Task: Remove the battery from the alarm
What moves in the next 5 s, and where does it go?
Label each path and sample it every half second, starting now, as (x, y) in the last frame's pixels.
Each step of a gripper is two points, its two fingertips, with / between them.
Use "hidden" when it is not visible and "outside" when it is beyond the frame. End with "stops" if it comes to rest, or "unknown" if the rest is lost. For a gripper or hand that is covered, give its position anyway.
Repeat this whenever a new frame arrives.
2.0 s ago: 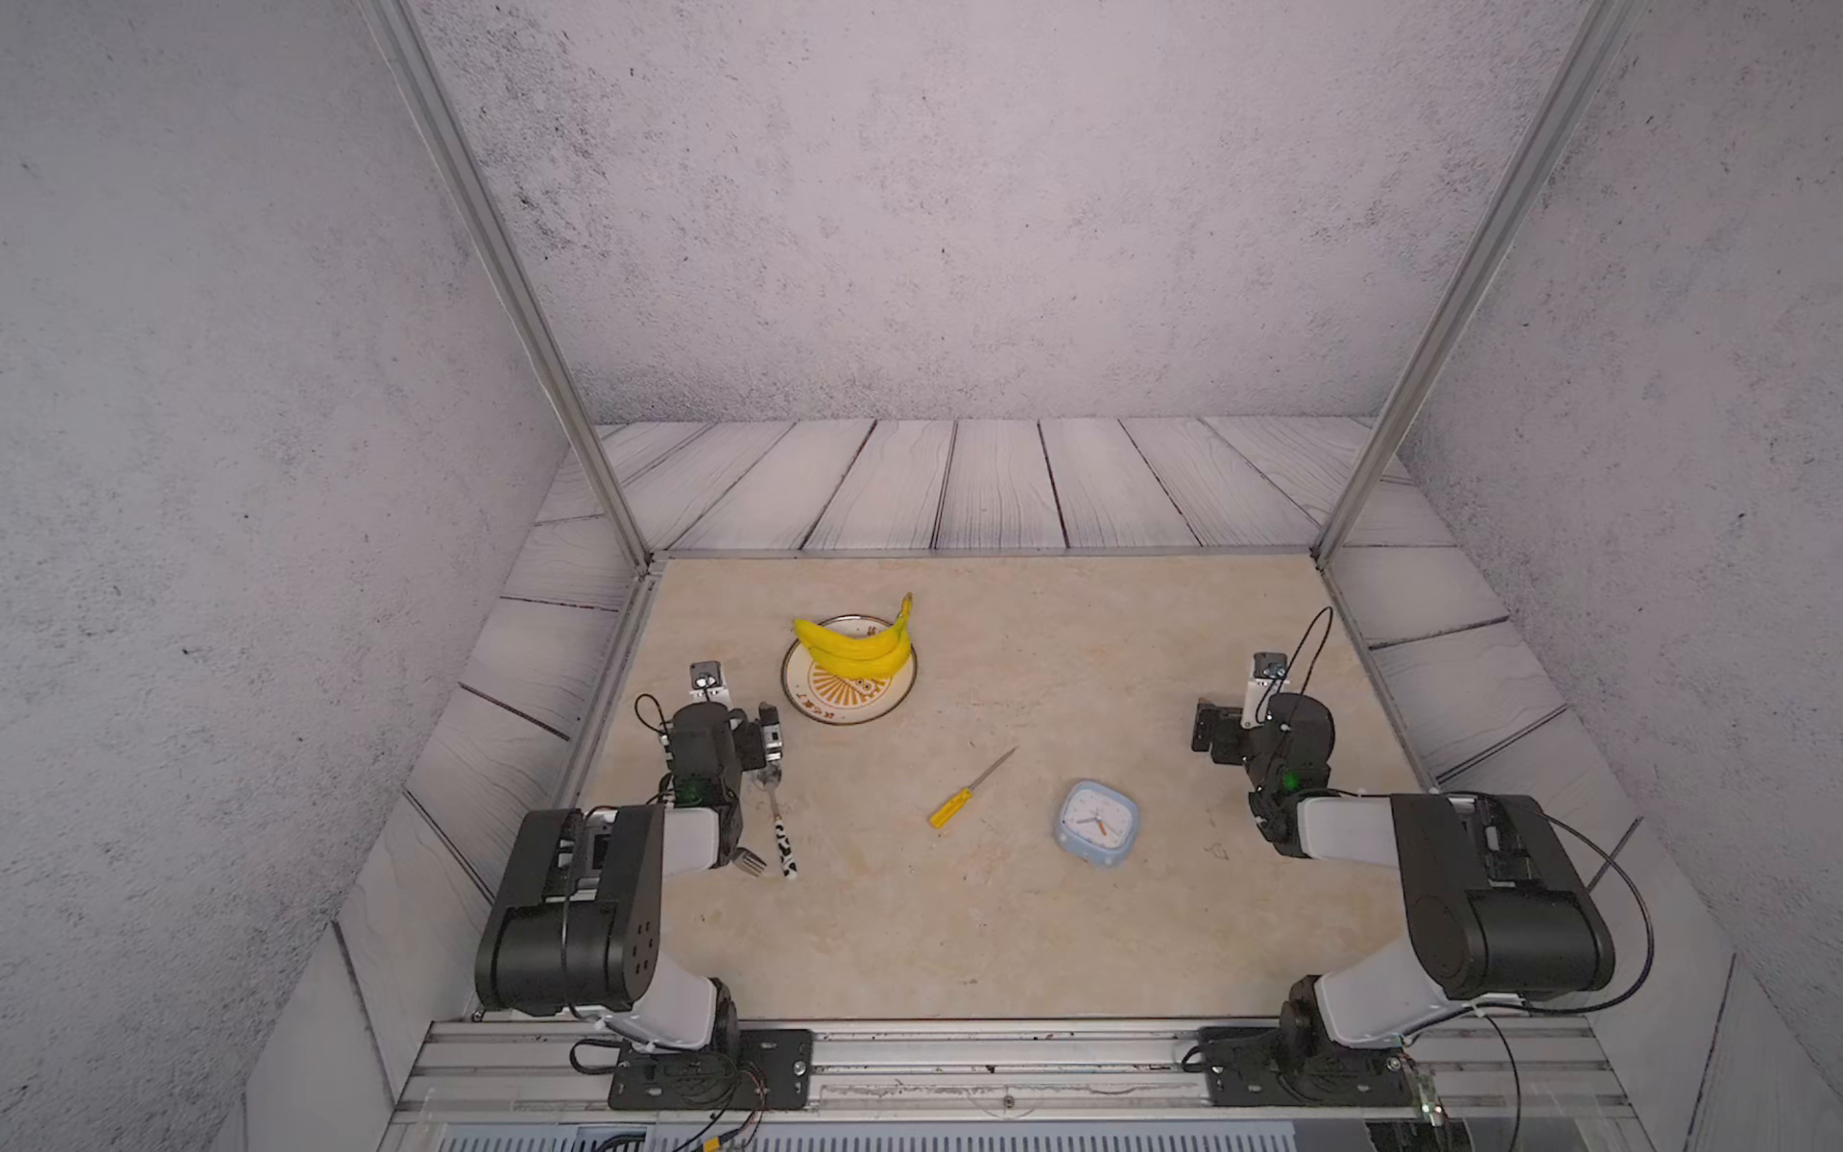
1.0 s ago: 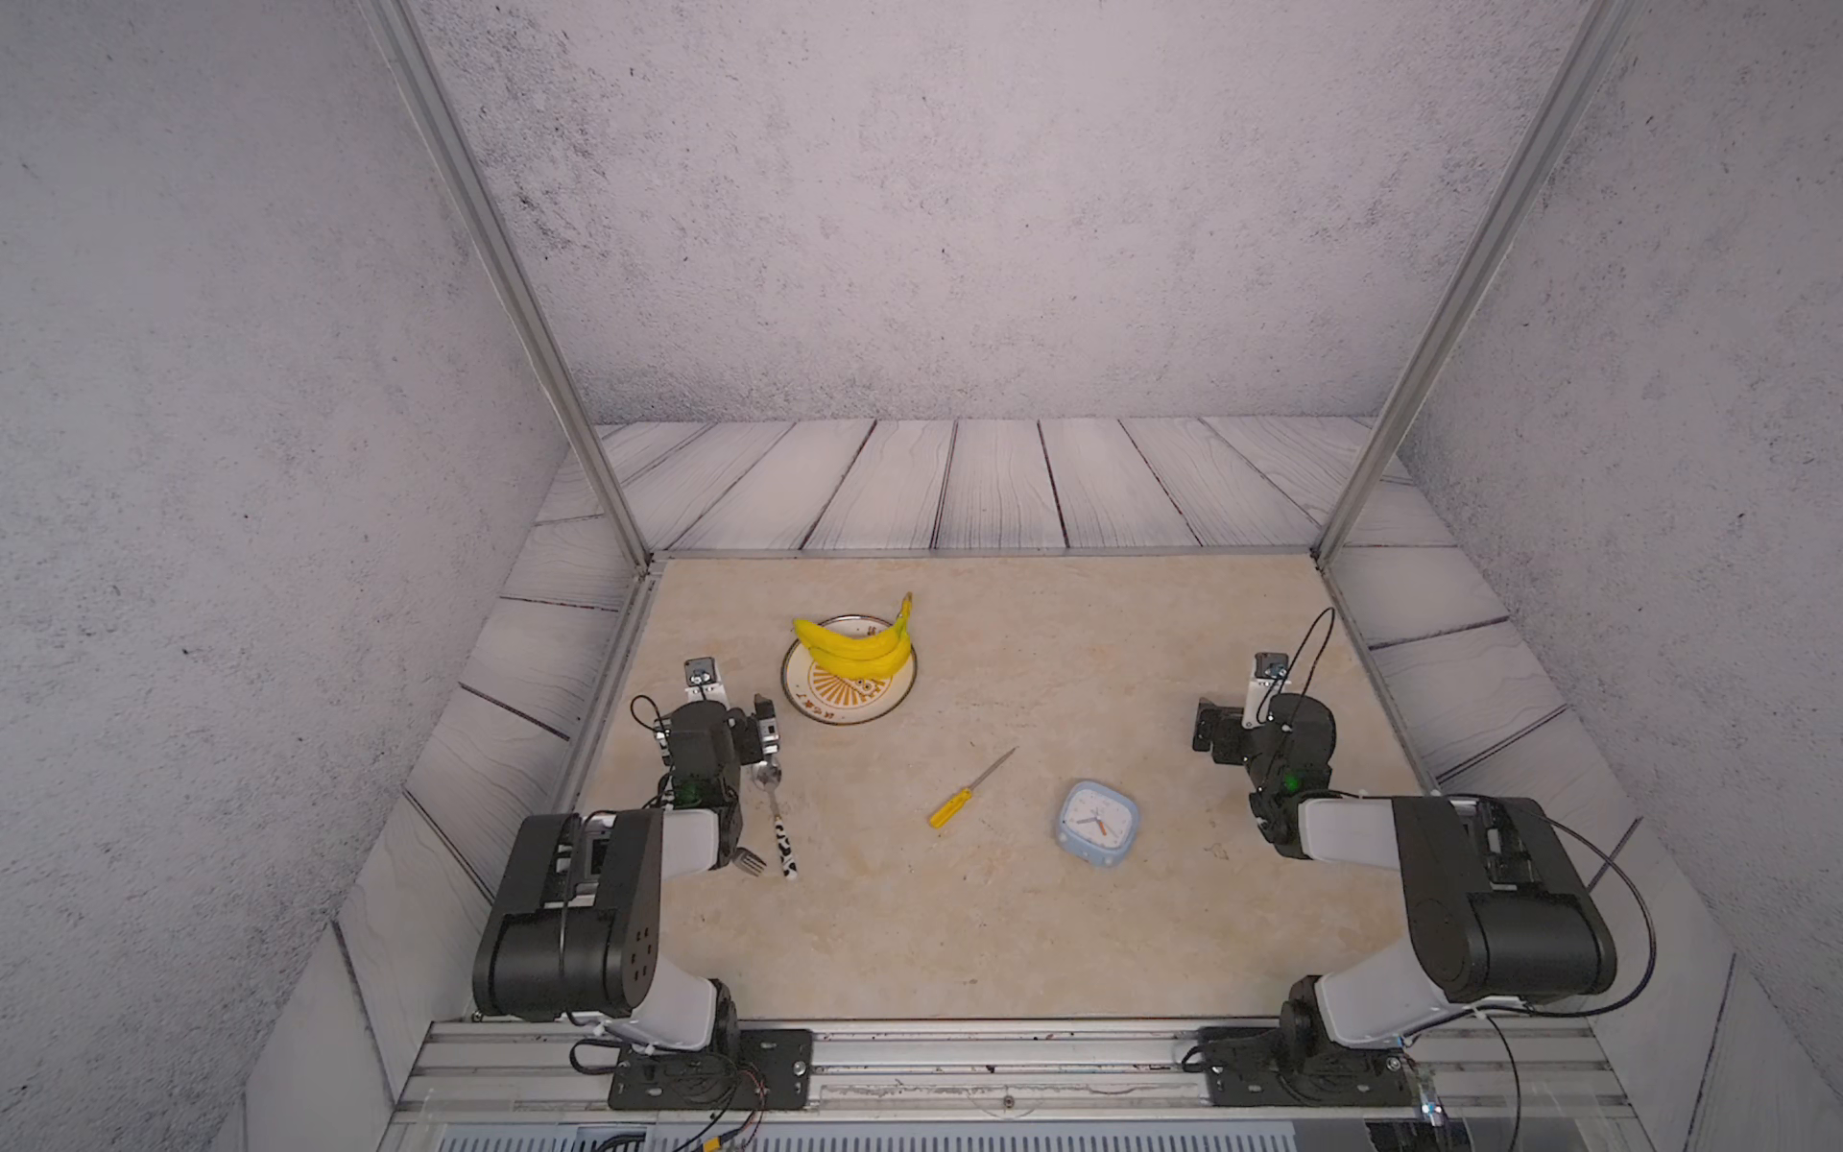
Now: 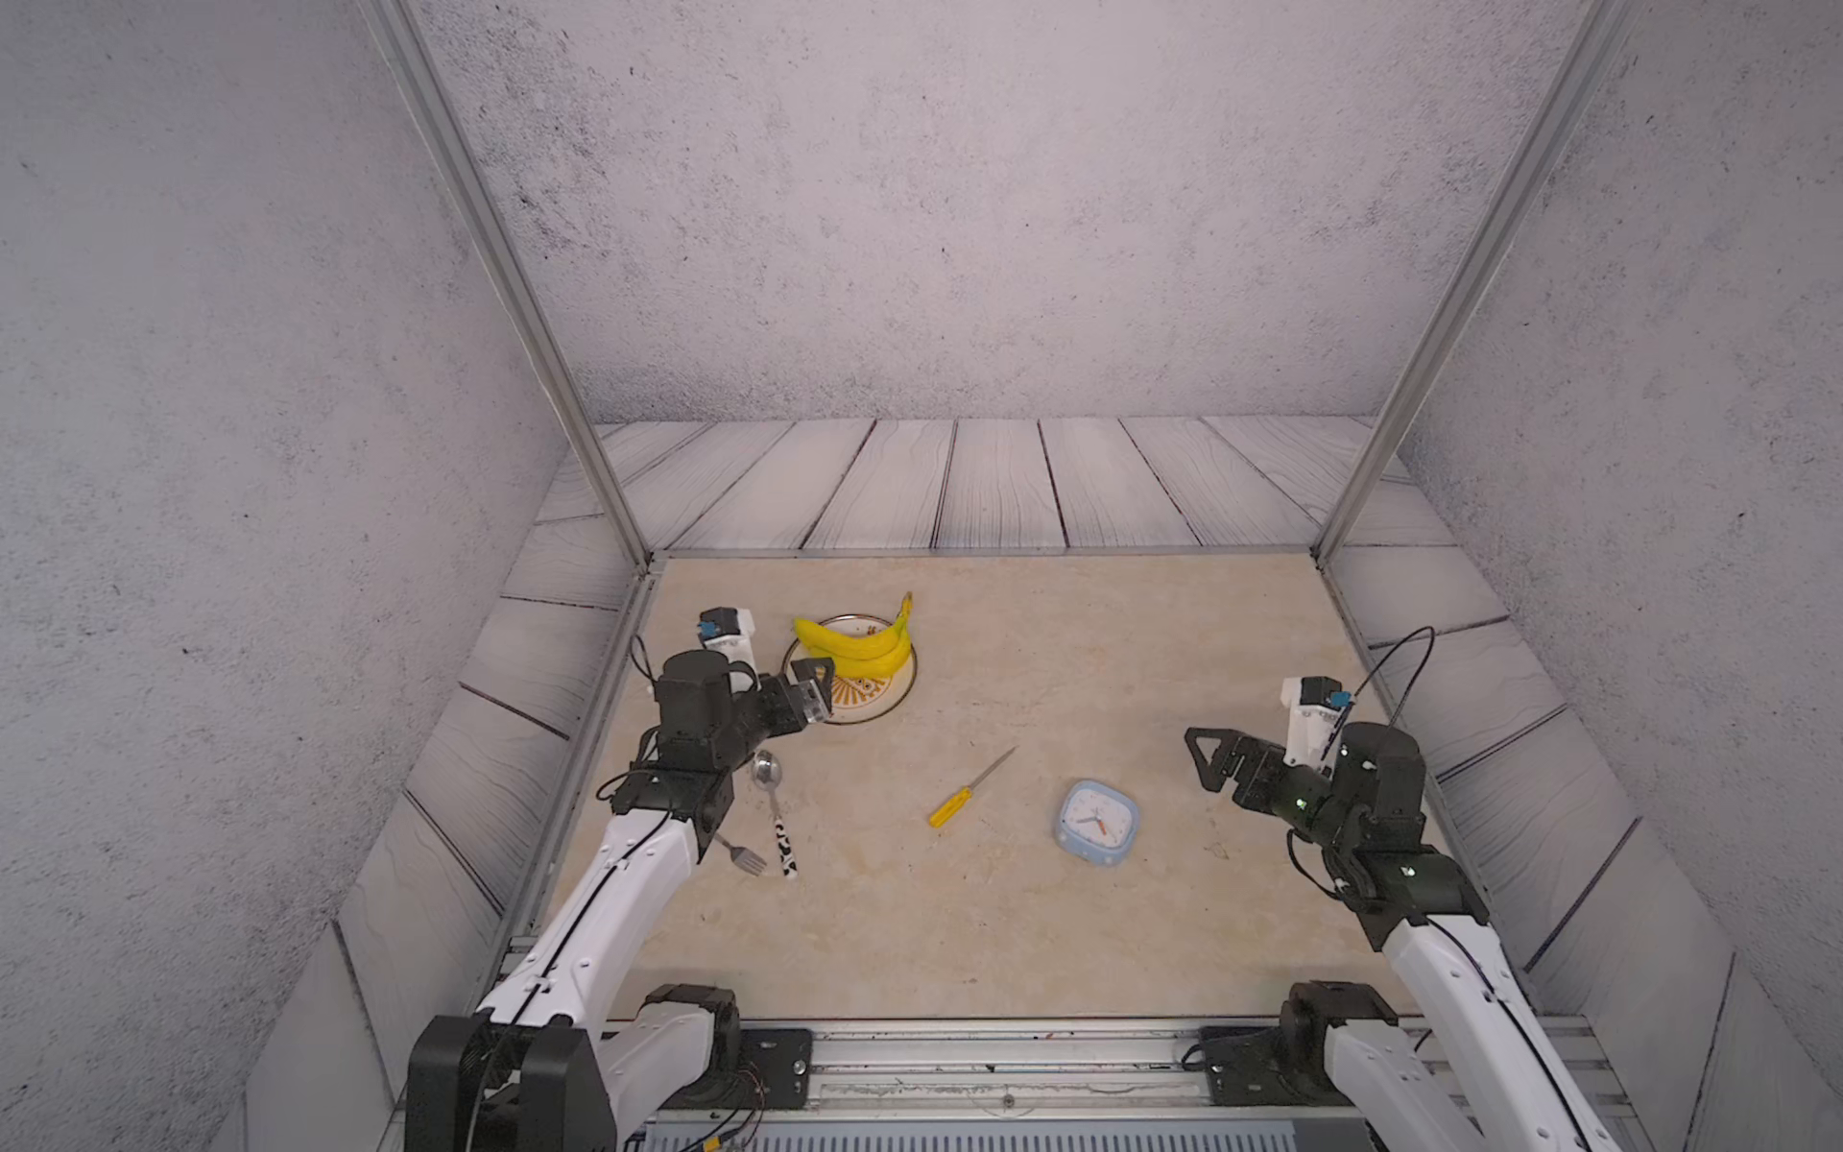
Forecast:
light blue alarm clock: (1097, 821) (1097, 821) (1097, 821) (1097, 821) (1097, 824) (1097, 823) (1098, 817) (1109, 798) (1100, 783) (1054, 798) (1022, 800)
robot's left gripper: (770, 679)/(830, 664) (961, 775)/(1003, 774) (1045, 790)/(1080, 791) (1049, 810)/(1075, 810) (1054, 812)/(1072, 811) (1054, 810)/(1072, 808) (1051, 808)/(1071, 806) (985, 771)/(1025, 764) (914, 784)/(958, 748) (946, 817)/(987, 761) (986, 820)/(1022, 772)
robot's right gripper: (1189, 733)/(1246, 751) (1153, 824)/(1191, 860) (1145, 826)/(1177, 862) (1140, 827)/(1169, 863) (1130, 820)/(1155, 854) (1112, 817)/(1134, 849) (1099, 814)/(1116, 837) (1109, 797)/(1127, 809) (1094, 793)/(1121, 780) (1053, 818)/(1074, 788) (1027, 821)/(1043, 788)

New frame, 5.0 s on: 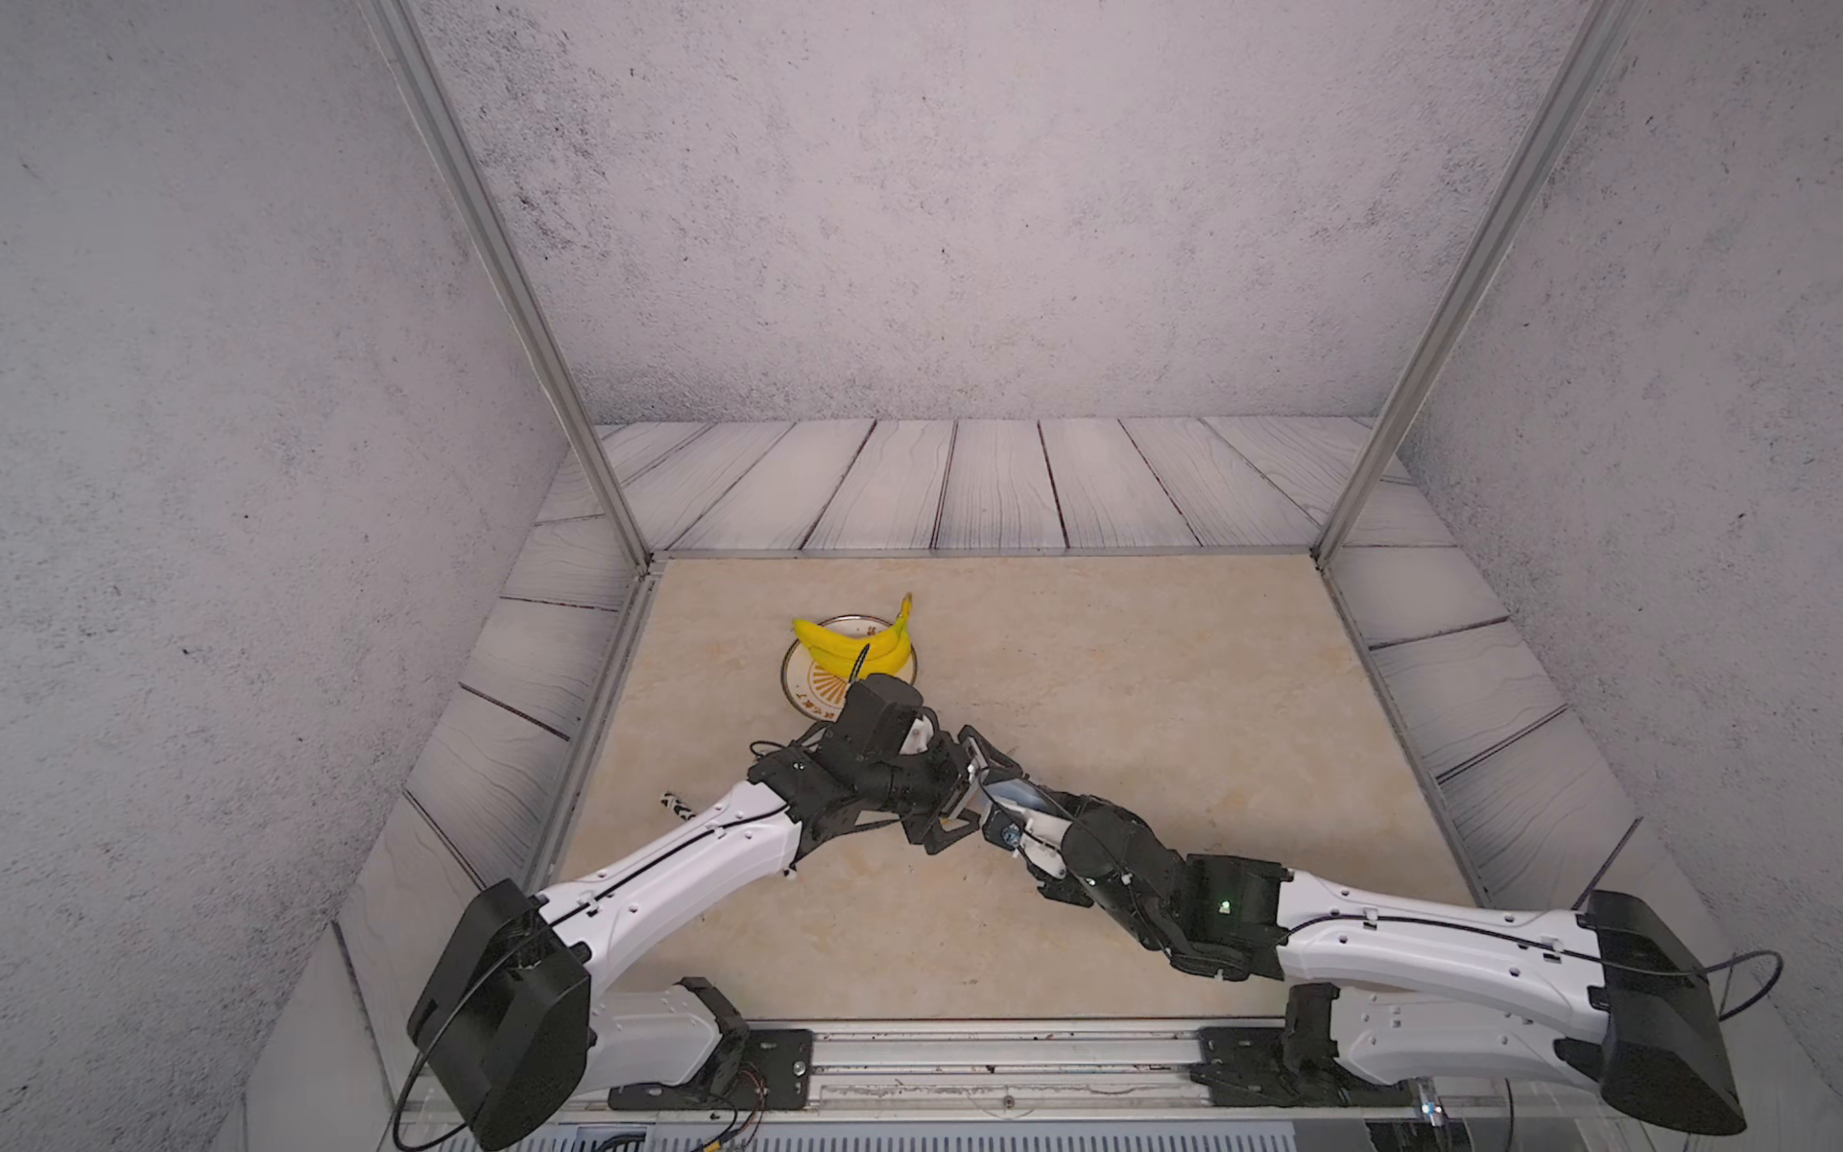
light blue alarm clock: (1022, 801) (1023, 796) (1021, 806) (1006, 856) (994, 878) (982, 876) stops
robot's left gripper: (983, 821)/(1020, 771) (1005, 807)/(1026, 775) (1003, 806)/(1023, 788) (983, 859)/(1003, 848) (967, 879)/(985, 867) (953, 878)/(969, 866) stops
robot's right gripper: (1027, 822)/(1043, 789) (1031, 820)/(1048, 785) (1025, 872)/(1063, 799) (1062, 825)/(1111, 804) (1047, 846)/(1079, 861) (998, 841)/(1029, 855) (986, 849)/(1020, 860) (980, 864)/(1017, 874) (977, 867)/(1015, 872) stops

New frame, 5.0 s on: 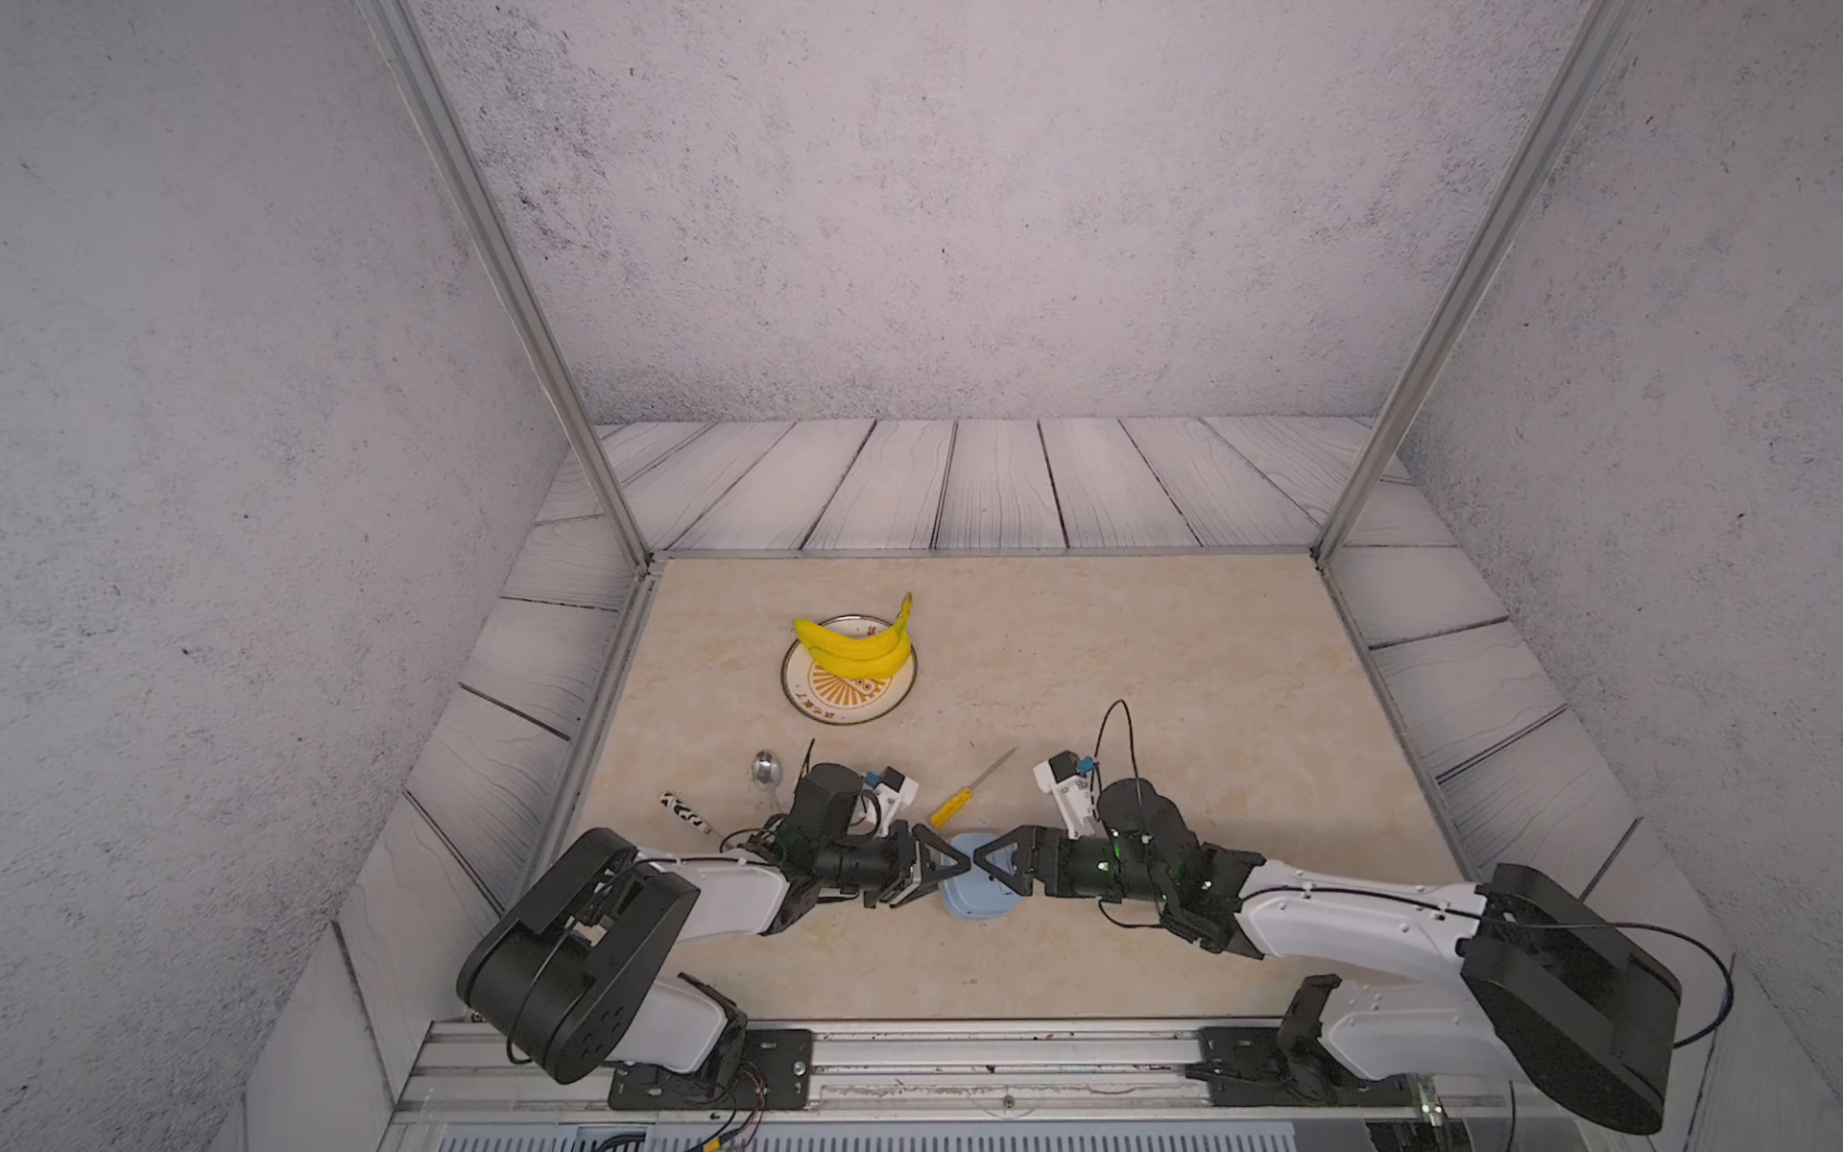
light blue alarm clock: (976, 876) (967, 878) (965, 881) (965, 881) (964, 869) (962, 842) stops
yellow-handled screwdriver: (968, 792) (968, 792) (968, 792) (968, 792) (967, 792) (965, 792) (968, 792) (968, 792) (968, 792) (999, 756) (1003, 746)
red battery: hidden (982, 876) (984, 876) (985, 876) (977, 869) (961, 854) stops
robot's left gripper: (950, 878)/(967, 865) (920, 886)/(953, 865) (899, 893)/(930, 874) (928, 940)/(950, 929) (944, 924)/(959, 917) (933, 877)/(949, 871) (905, 861)/(932, 851) (889, 872)/(919, 859) (886, 876)/(917, 862) (891, 872)/(921, 859) (946, 801)/(971, 790)
robot's right gripper: (975, 857)/(1012, 860) (999, 859)/(1049, 847) (982, 852)/(1027, 822) (943, 848)/(980, 823) (952, 859)/(984, 836) (975, 894)/(1008, 871) (1006, 827)/(1041, 792) (1012, 801)/(1032, 766) (1001, 796)/(1009, 779) (1029, 783)/(1030, 781) (1030, 783)/(1032, 781)

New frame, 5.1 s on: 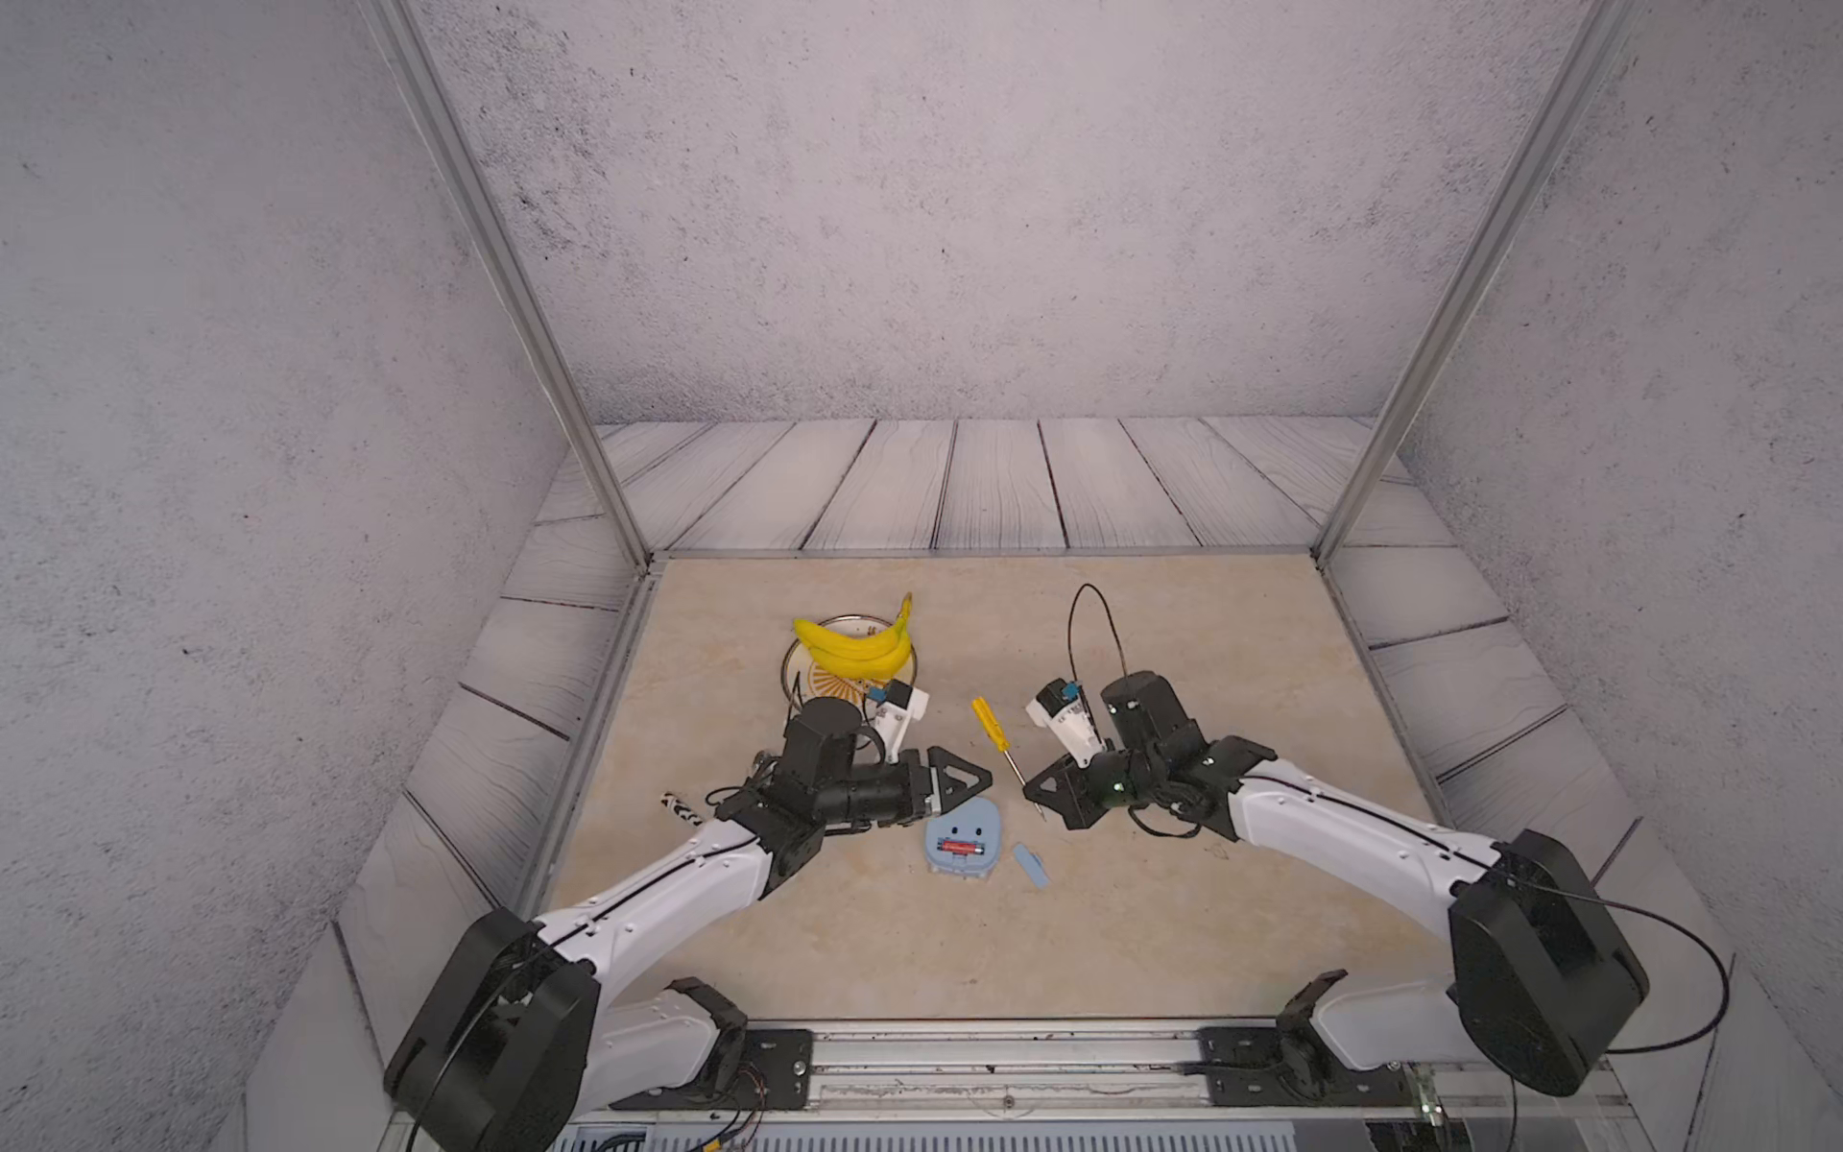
yellow-handled screwdriver: (1002, 746) (1008, 752) (1010, 756) (1010, 768) (1018, 789) (1031, 787) (1072, 777) (1089, 787) (1084, 797) (1070, 801) (1056, 806)
red battery: (959, 847) (959, 847) (959, 847) (959, 847) (959, 847) (959, 847) (959, 847) (959, 847) (975, 850) (990, 854) (996, 856)
robot's left gripper: (965, 788)/(990, 778) (1015, 774)/(1027, 770) (1012, 774)/(1015, 775) (1006, 787)/(1010, 791) (1021, 803)/(1025, 807) (1027, 798)/(1030, 802) (976, 779)/(1013, 812) (884, 807)/(942, 809) (931, 841)/(977, 837) (948, 861)/(994, 858) (940, 861)/(982, 856)
robot's right gripper: (1026, 791)/(1027, 790) (1018, 803)/(1019, 802) (1027, 808)/(1042, 803) (1055, 776)/(1077, 769) (1031, 762)/(1052, 756) (1017, 770)/(1033, 768) (1054, 768)/(1063, 766) (1078, 784)/(1087, 782) (1072, 784)/(1081, 783) (1050, 795)/(1059, 794) (1043, 794)/(1053, 792)

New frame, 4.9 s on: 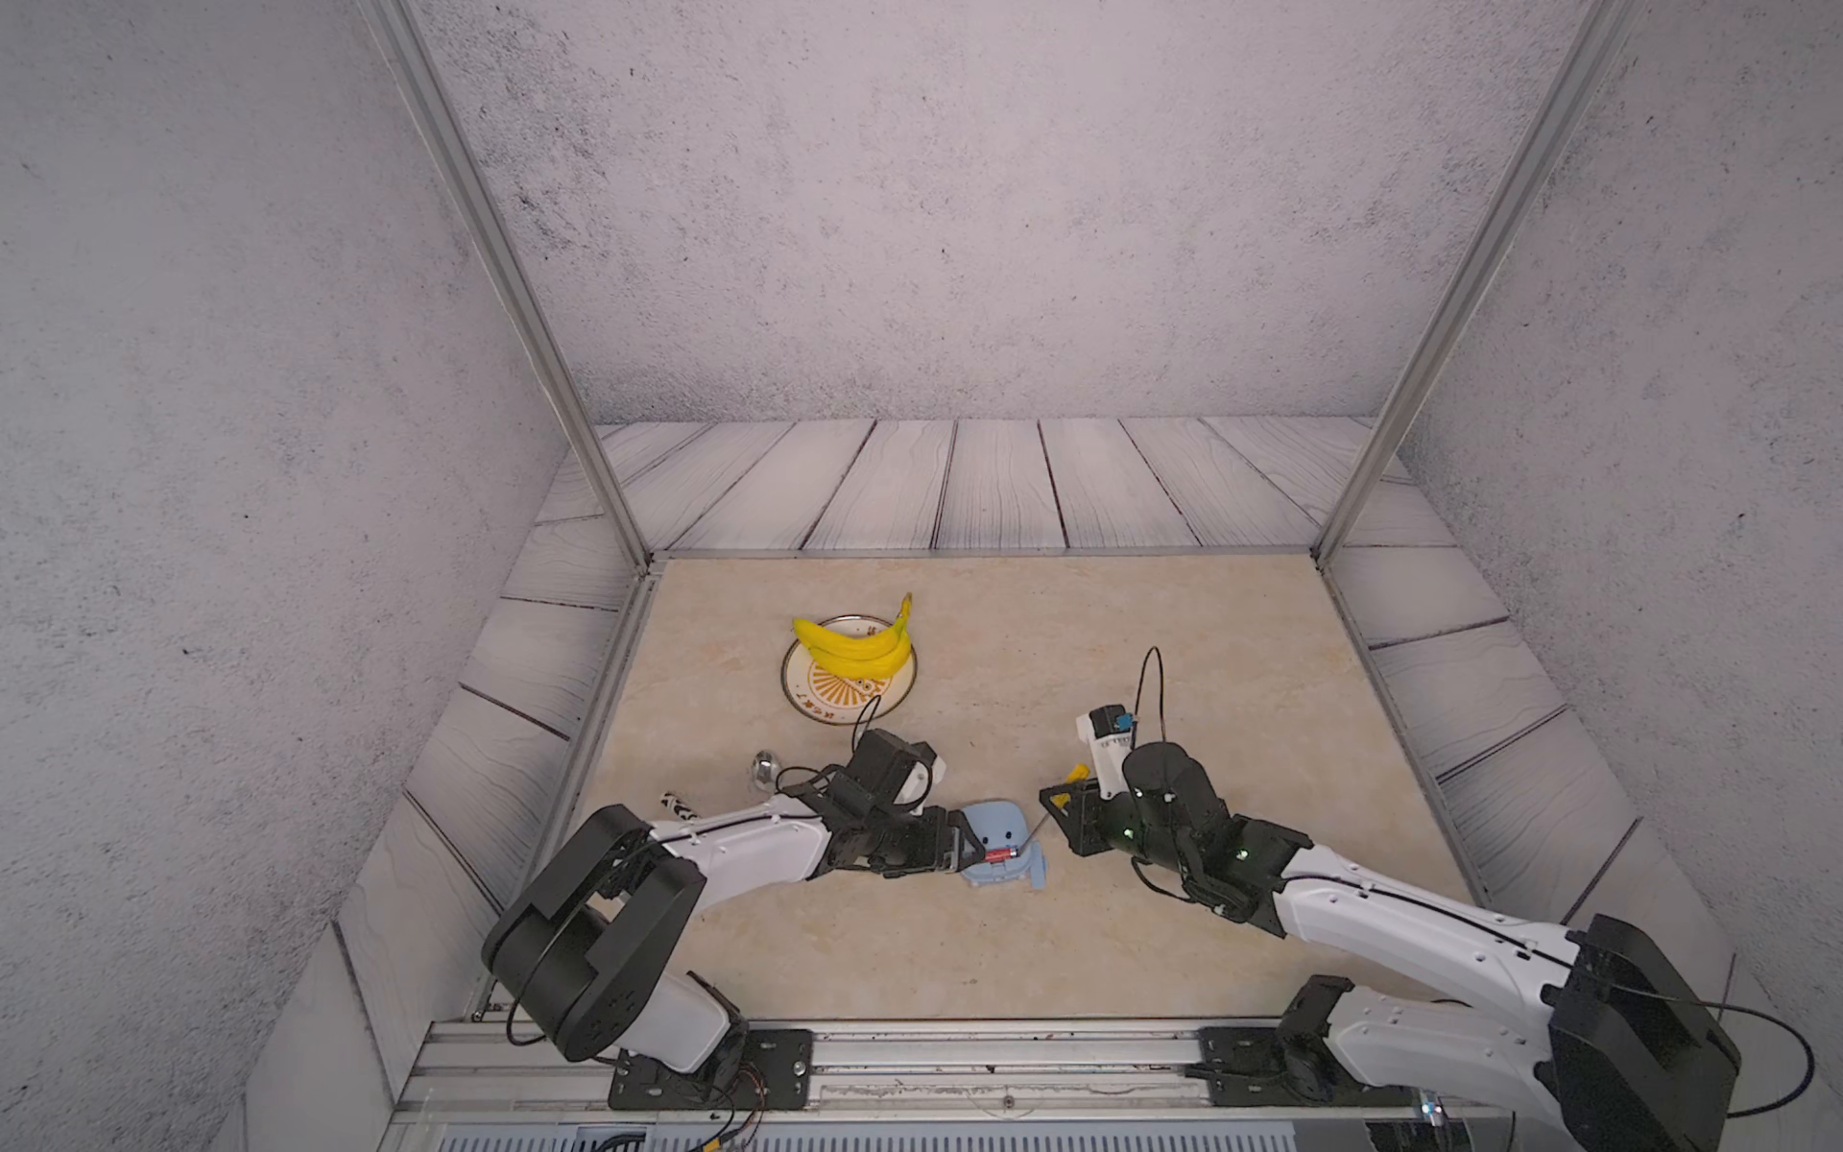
yellow-handled screwdriver: (1057, 806) (1053, 806) (1051, 806) (1051, 804) (1051, 802) (1059, 790) (1090, 772) (1098, 770) stops
robot's right gripper: (1043, 794)/(1052, 793) (1041, 795)/(1051, 793) (1038, 793)/(1047, 792) (1037, 793)/(1046, 792) (1037, 792)/(1046, 791) (1033, 775)/(1041, 774) (1088, 754)/(1100, 751) (1107, 765)/(1118, 763) (1095, 755)/(1109, 753) (1091, 764)/(1112, 760) (1044, 814)/(1071, 801)

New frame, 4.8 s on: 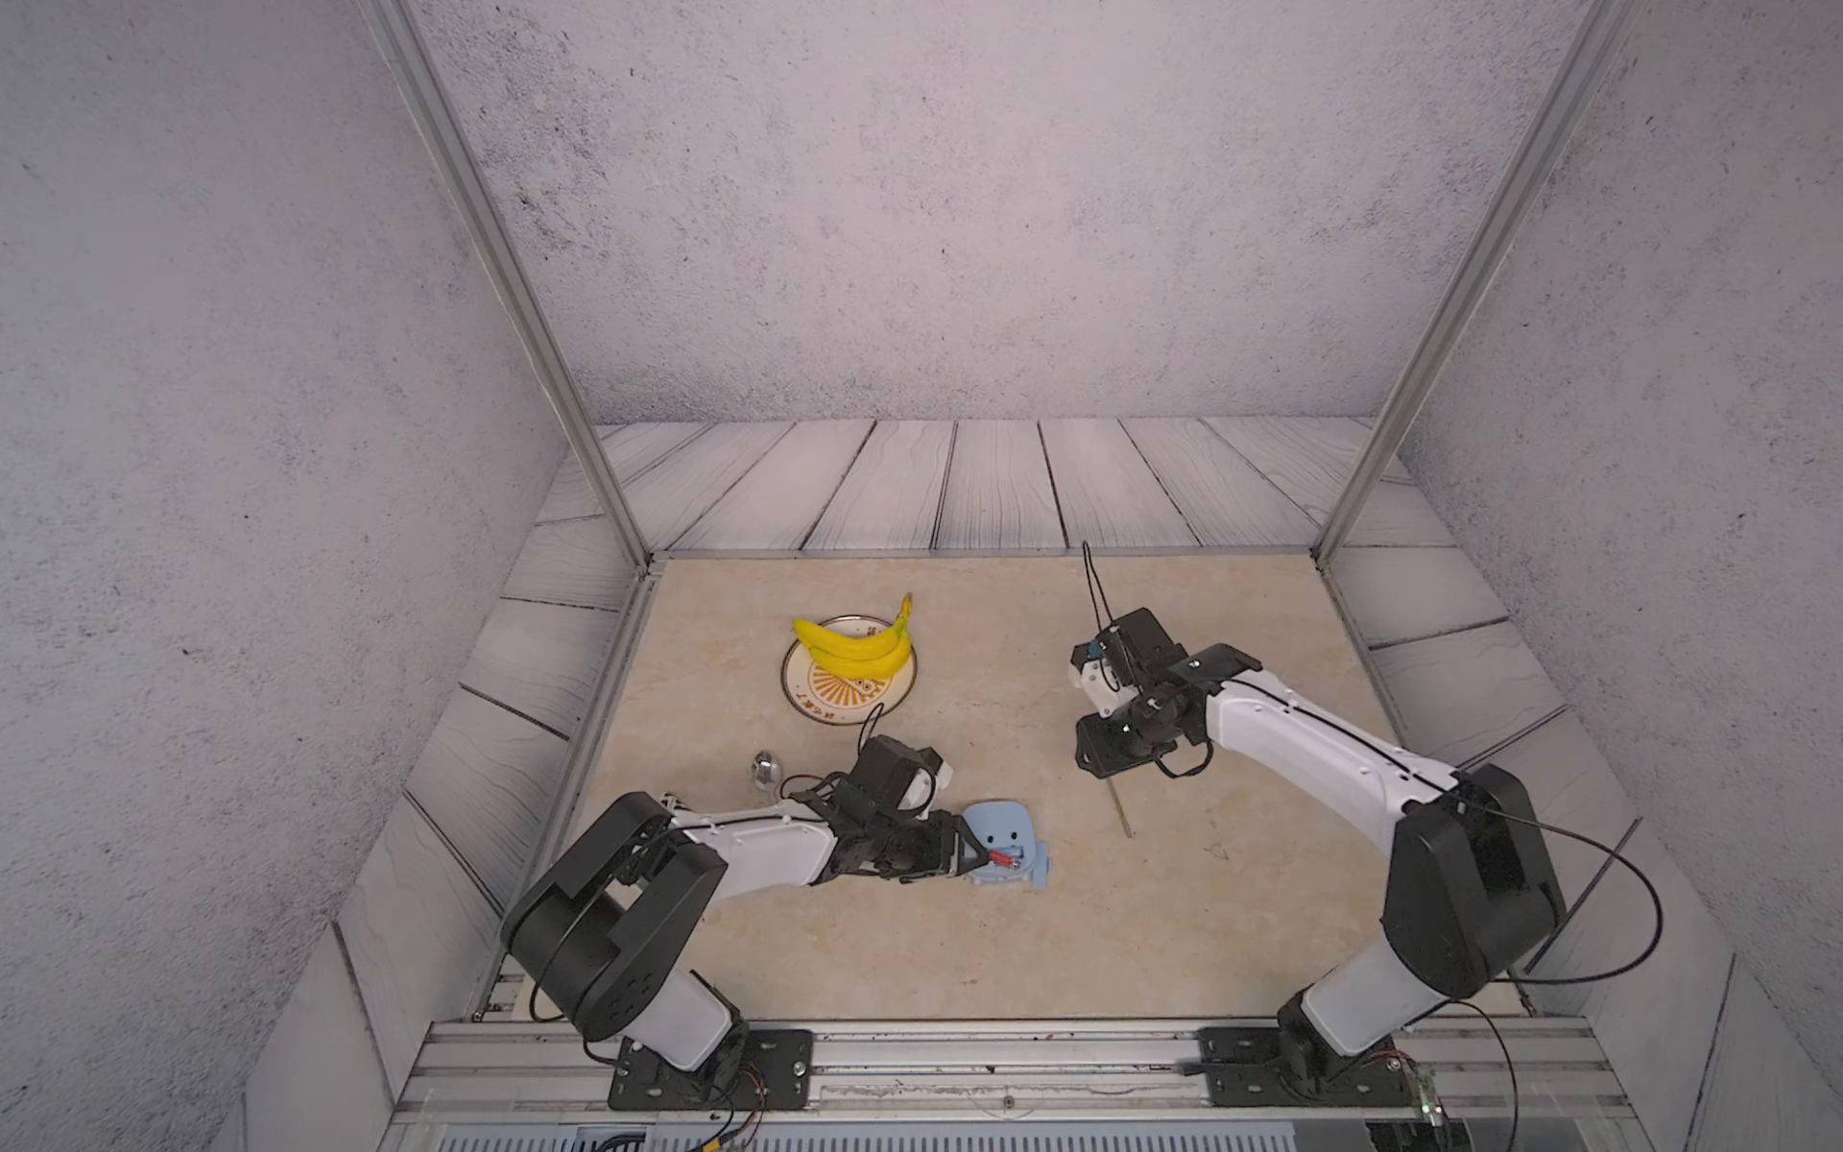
red battery: (999, 858) (999, 858) hidden (1040, 824) hidden hidden hidden hidden hidden hidden (1071, 824)
robot's left gripper: (956, 865)/(985, 860) (955, 864)/(985, 860) (955, 864)/(984, 860) (945, 865)/(981, 859) (902, 844)/(953, 836) (886, 849)/(940, 838) (884, 845)/(938, 833) (933, 787)/(978, 782) (970, 793)/(1006, 789) (951, 826)/(987, 821) (945, 830)/(981, 823)
robot's right gripper: (1077, 763)/(1102, 755) (1012, 853)/(1038, 839) (996, 868)/(1018, 857) (1015, 858)/(1023, 854) (1092, 802)/(1102, 799) (1086, 825)/(1097, 821) (1076, 834)/(1102, 826) (1050, 864)/(1085, 845) (1027, 872)/(1060, 854) (1027, 848)/(1061, 831) (1038, 840)/(1073, 828)

